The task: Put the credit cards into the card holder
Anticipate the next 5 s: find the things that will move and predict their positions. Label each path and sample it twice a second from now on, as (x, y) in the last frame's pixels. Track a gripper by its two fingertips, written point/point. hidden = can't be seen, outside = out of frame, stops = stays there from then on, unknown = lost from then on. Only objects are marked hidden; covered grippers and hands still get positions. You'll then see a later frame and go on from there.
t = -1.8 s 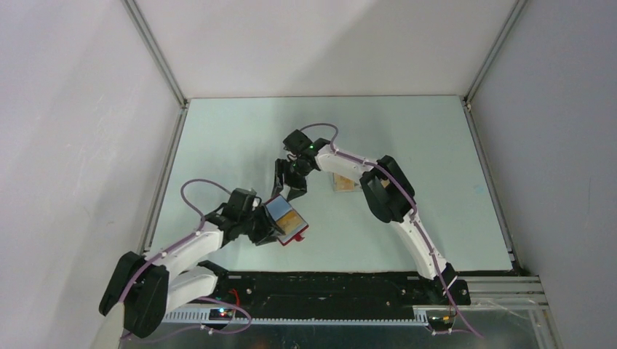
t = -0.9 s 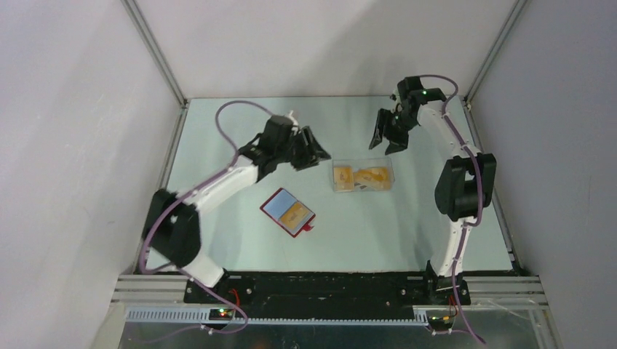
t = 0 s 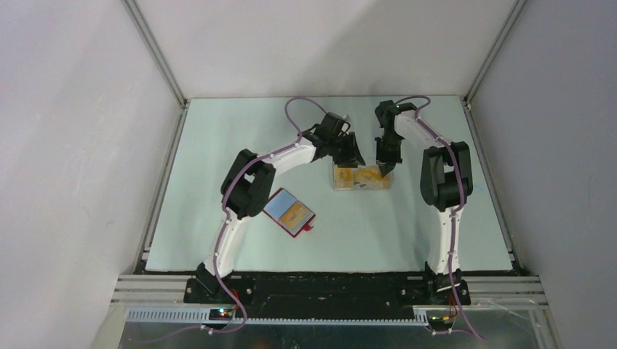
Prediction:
gold credit card: (366, 176) (364, 174) (364, 174) (364, 174) (365, 173) (365, 172) (365, 172) (351, 161) (323, 166) (313, 223) (318, 230)
robot's left gripper: (358, 165)/(364, 164) (354, 168)/(362, 167) (359, 170)/(367, 169) (360, 171)/(367, 169) (360, 172)/(366, 170) (369, 168)/(375, 166) (370, 175)/(370, 175) (354, 159)/(354, 159) (314, 185)/(314, 185) (310, 233)/(310, 233) (312, 234)/(312, 234)
robot's right gripper: (383, 176)/(383, 176) (385, 183)/(385, 183) (384, 184)/(384, 184) (383, 185)/(383, 185) (383, 185)/(383, 185) (383, 186)/(383, 186) (383, 184)/(383, 184) (376, 162)/(395, 165) (358, 154)/(378, 157) (317, 221)/(323, 219) (318, 234)/(319, 233)

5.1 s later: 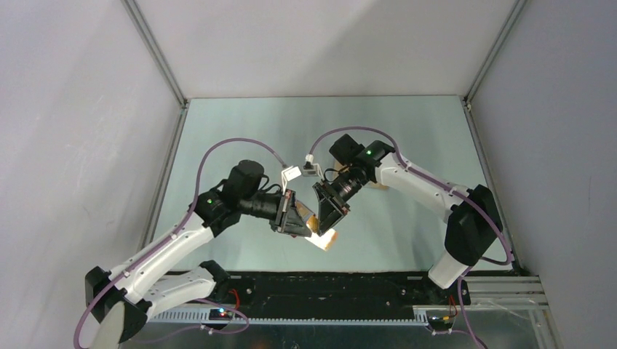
red card holder: (287, 212) (287, 212) (287, 212) (297, 216) (306, 220) stops
gold credit card: (318, 230) (322, 224) (318, 201) (312, 203) (310, 207) (320, 219) (319, 223) (318, 222) (316, 221) (314, 218) (312, 216)
robot's left gripper: (312, 234)/(312, 234) (300, 217)/(311, 220) (256, 198)/(273, 192) (262, 204)/(277, 200) (282, 231)/(291, 227) (285, 235)/(296, 230) (288, 228)/(292, 226) (286, 227)/(293, 225) (281, 228)/(284, 227) stops
robot's right gripper: (318, 234)/(319, 234) (321, 224)/(321, 224) (318, 202)/(318, 202) (304, 205)/(304, 205) (309, 207)/(309, 207) (322, 220)/(322, 220) (319, 225)/(319, 225) (318, 225)/(318, 225) (316, 222)/(316, 222) (314, 220)/(314, 220) (311, 215)/(311, 215)

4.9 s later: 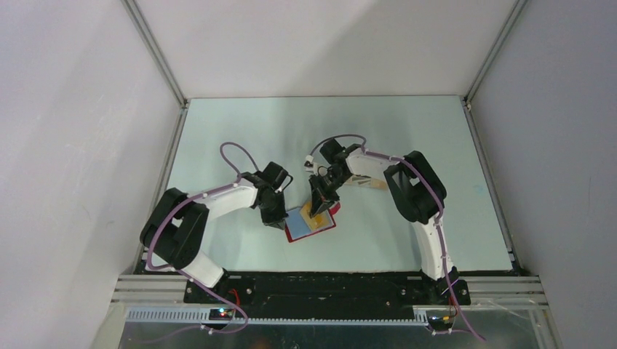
red card holder: (309, 222) (309, 222) (309, 222) (306, 222) (310, 223) (318, 224) stops
robot's left gripper: (283, 227)/(283, 227) (283, 227)/(283, 227) (283, 227)/(283, 227) (281, 227)/(281, 227) (274, 227)/(274, 227) (275, 224)/(282, 222) (285, 223)/(298, 218) (294, 228)/(304, 225) (296, 228)/(305, 225) (295, 227)/(304, 224) (290, 223)/(301, 219)
robot's right gripper: (312, 216)/(312, 216) (311, 216)/(311, 216) (308, 217)/(308, 217) (303, 220)/(303, 220) (295, 222)/(311, 222) (301, 224)/(321, 222) (312, 212)/(333, 213) (321, 224)/(330, 224) (313, 232)/(319, 231) (310, 224)/(319, 223) (326, 217)/(336, 216)

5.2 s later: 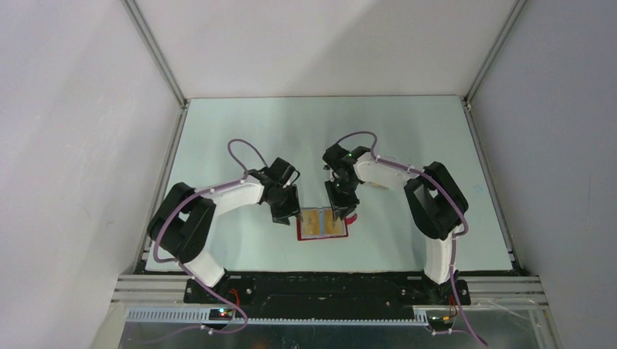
red card holder: (322, 223) (323, 223) (325, 223) (332, 222) (341, 219) stops
gold credit card: (309, 223) (311, 222) (316, 221) (325, 220) hidden hidden hidden hidden hidden hidden hidden
robot's left gripper: (289, 223)/(301, 219) (299, 221)/(309, 217) (303, 215)/(311, 212) (316, 210)/(325, 207) (340, 213)/(349, 209) (347, 216)/(355, 211) (345, 216)/(351, 213) (340, 212)/(347, 209) (335, 218)/(337, 217) stops
robot's right gripper: (335, 220)/(340, 219) (338, 228)/(338, 228) (338, 228)/(338, 228) (341, 216)/(345, 216) (353, 204)/(361, 204) (364, 210)/(375, 211) (357, 210)/(367, 211) (359, 213)/(361, 214) (360, 215)/(360, 215) (354, 212)/(354, 212) (341, 218)/(345, 218)

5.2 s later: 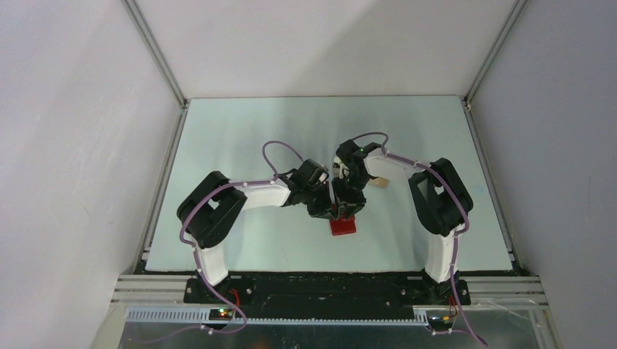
robot's left gripper: (337, 218)/(337, 218) (338, 217)/(339, 217) (343, 214)/(345, 213) (343, 215)/(343, 215) (343, 215)/(343, 215) (339, 211)/(343, 209) (338, 208)/(342, 206) (338, 213)/(343, 211) stops
robot's right gripper: (337, 218)/(346, 218) (335, 205)/(352, 207) (350, 208)/(361, 211) (365, 214)/(365, 214) (356, 219)/(356, 219) (354, 217)/(354, 217) (353, 218)/(353, 218) (353, 219)/(353, 219) (352, 220)/(352, 220) (351, 219)/(352, 219) (349, 213)/(352, 213)

